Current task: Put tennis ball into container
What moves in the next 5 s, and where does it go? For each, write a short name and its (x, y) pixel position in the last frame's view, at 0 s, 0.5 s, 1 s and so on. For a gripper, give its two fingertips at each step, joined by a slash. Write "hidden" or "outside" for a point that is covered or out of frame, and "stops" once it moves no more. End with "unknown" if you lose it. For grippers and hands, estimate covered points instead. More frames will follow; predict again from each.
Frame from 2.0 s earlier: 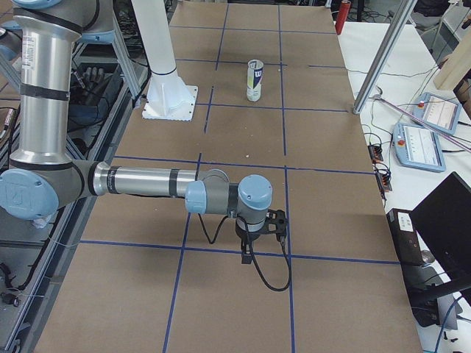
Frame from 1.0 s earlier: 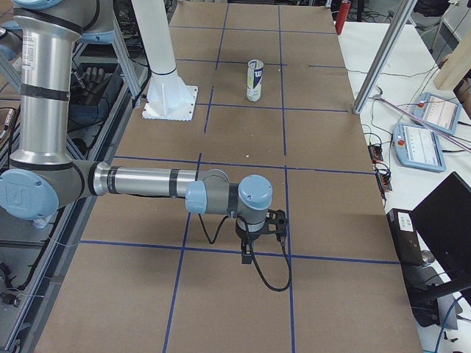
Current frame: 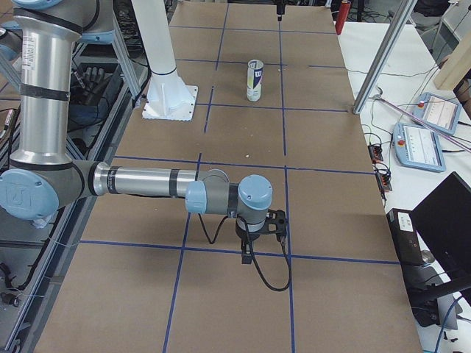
yellow tennis ball: hidden hidden hidden hidden hidden hidden hidden hidden (268, 29) (265, 32) (260, 37)
robot's left gripper: (282, 19)/(279, 25) (268, 43)/(267, 51) (262, 57)/(261, 65) (257, 64)/(257, 72) (256, 67)/(256, 75) (254, 69)/(254, 77) (253, 70)/(253, 78) (255, 68)/(255, 73) (264, 41)/(265, 46) (264, 24)/(265, 30) (257, 28)/(259, 32)

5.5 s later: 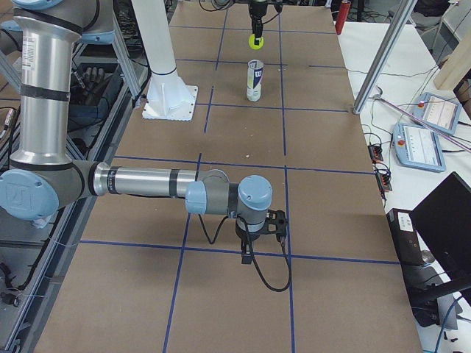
yellow tennis ball: (256, 42) (258, 49) (260, 55) (260, 56) (259, 56) (257, 61) (255, 67) stops
robot's left gripper: (254, 42)/(256, 48) (258, 53)/(260, 59) (259, 55)/(261, 61) (257, 56)/(259, 62) (257, 57)/(258, 62) (256, 56)/(258, 62) (256, 53)/(258, 62) (256, 53)/(258, 61) (259, 45)/(258, 52) (282, 20)/(278, 28) (289, 1)/(285, 10)

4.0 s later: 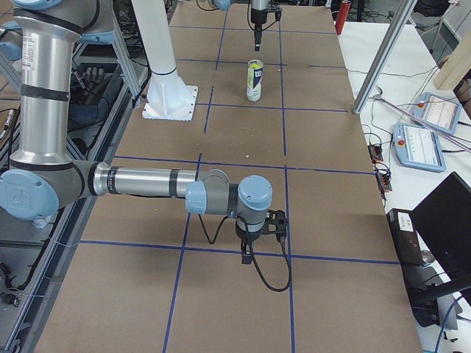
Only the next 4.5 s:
robot's left gripper: (257, 46)/(257, 53) (280, 23)/(277, 31) (289, 2)/(286, 11) outside/(273, 1) outside/(262, 1) outside/(260, 3) outside/(263, 0) stops

